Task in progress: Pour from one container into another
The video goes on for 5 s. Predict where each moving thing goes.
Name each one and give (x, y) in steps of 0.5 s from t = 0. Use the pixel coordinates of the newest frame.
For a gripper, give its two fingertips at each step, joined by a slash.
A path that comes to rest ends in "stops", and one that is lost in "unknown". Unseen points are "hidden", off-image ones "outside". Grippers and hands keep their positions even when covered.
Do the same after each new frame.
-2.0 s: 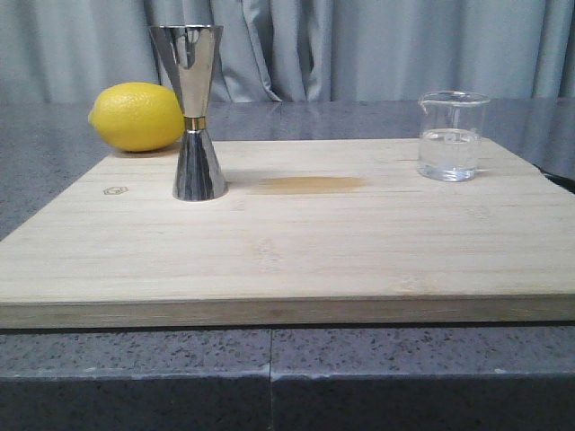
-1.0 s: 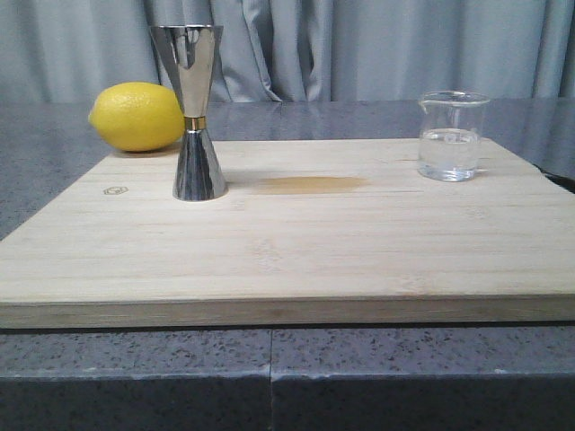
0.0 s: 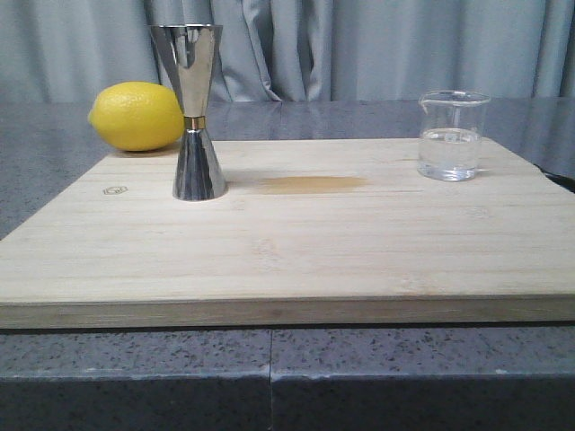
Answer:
robot's left gripper: outside outside outside outside outside outside/(6, 12) (62, 55)/(69, 47) (126, 98)/(128, 107) (189, 111)/(193, 122) (232, 127)/(236, 137) (233, 124)/(236, 131)

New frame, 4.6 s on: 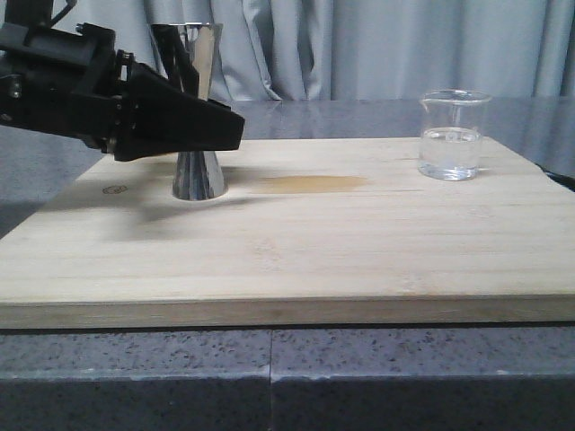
steel jigger: (192, 110) (193, 110) (193, 110) (195, 102) (207, 81) (250, 53) (253, 50) stops
robot's left gripper: (233, 122)/(237, 131) (233, 124)/(236, 131) (234, 125)/(236, 129) (234, 125)/(235, 128) (256, 99)/(258, 101) (293, 59)/(296, 61) (294, 55)/(297, 56) stops
robot's right gripper: outside outside outside outside outside outside (558, 61)/outside (490, 111)/(567, 97) (433, 119)/(505, 106) (419, 107)/(489, 96) (405, 124)/(473, 112)

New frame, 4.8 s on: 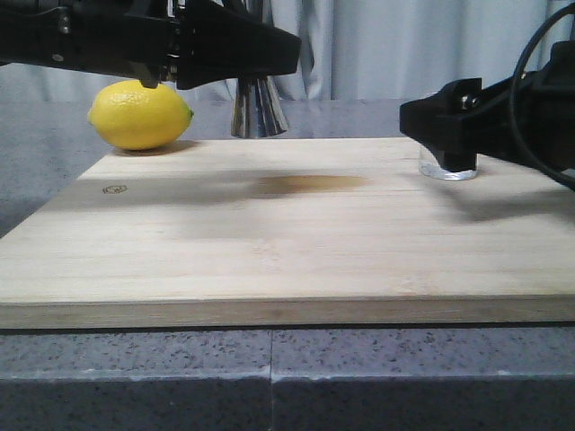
small glass beaker: (451, 136) (451, 136) (451, 136) (451, 135) (452, 135) (453, 134) (455, 133) (455, 128) (451, 103) (428, 29) hidden
robot's right gripper: (409, 114)/(477, 103) (405, 123)/(465, 113) (407, 121)/(463, 112) (407, 125)/(462, 116) (411, 127)/(458, 119) (412, 130)/(457, 123) (415, 130)/(454, 124) (415, 127)/(454, 120) (411, 94)/(450, 87) (401, 4)/outside outside

